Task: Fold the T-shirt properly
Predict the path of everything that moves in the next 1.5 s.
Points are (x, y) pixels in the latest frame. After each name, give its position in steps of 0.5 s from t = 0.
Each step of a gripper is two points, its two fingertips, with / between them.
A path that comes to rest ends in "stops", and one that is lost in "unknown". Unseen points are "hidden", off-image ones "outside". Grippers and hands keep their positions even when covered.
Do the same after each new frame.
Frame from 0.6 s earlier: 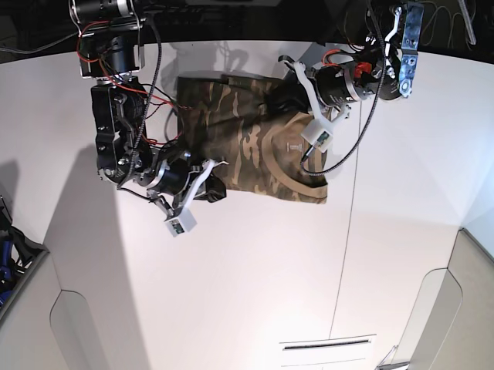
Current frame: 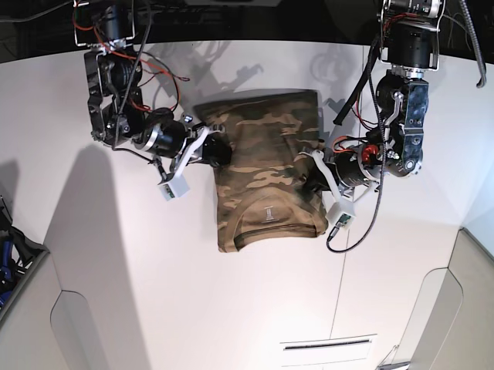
camouflage T-shirt: (267, 168) (276, 162) stops
robot's left gripper: (306, 185)/(303, 183) (327, 174)/(325, 173) (368, 69)/(367, 68) outside
robot's right gripper: (229, 161)/(229, 161) (203, 152)/(203, 152) (145, 76)/(145, 76) outside

